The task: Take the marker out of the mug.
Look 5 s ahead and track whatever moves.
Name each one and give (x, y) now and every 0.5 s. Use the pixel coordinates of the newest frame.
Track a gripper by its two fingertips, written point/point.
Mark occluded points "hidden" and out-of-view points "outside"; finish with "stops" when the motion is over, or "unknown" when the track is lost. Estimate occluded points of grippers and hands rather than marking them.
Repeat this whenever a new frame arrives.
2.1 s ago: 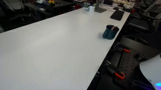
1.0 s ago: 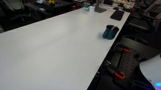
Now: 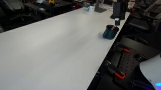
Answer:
gripper: (121, 20)/(117, 25) (121, 20)/(118, 26) (119, 18)/(117, 25) (117, 18)/(116, 24) (118, 19)/(118, 24) (118, 19)/(118, 25) (115, 19)/(118, 24) (113, 21)/(120, 25) (116, 23)/(121, 26) (118, 25)/(120, 26) (116, 22)/(122, 26)

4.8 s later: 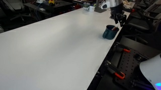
orange-capped marker: (112, 30) (112, 30) (112, 30) (112, 30) (112, 30) (113, 29) (112, 27) (104, 23) (99, 17) (89, 27) (88, 33)
dark teal mug: (111, 32) (111, 32) (111, 32) (111, 32) (111, 32) (111, 32) (109, 32) (102, 31) (99, 31) stops
gripper: (117, 24)/(121, 26) (114, 20)/(121, 24) (111, 21)/(117, 25) (111, 25)/(116, 28) (112, 27)/(116, 30) (114, 29)/(115, 30) (113, 27)/(114, 28) (107, 21)/(108, 22) (102, 14)/(102, 15) (92, 26)/(92, 27) (91, 33)/(91, 34)

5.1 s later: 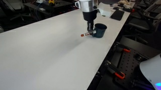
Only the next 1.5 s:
orange-capped marker: (88, 34) (88, 36) (88, 39) (89, 40)
gripper: (91, 33)/(91, 34) (91, 32)/(91, 34) (91, 32)/(91, 34) (89, 26)/(88, 32)

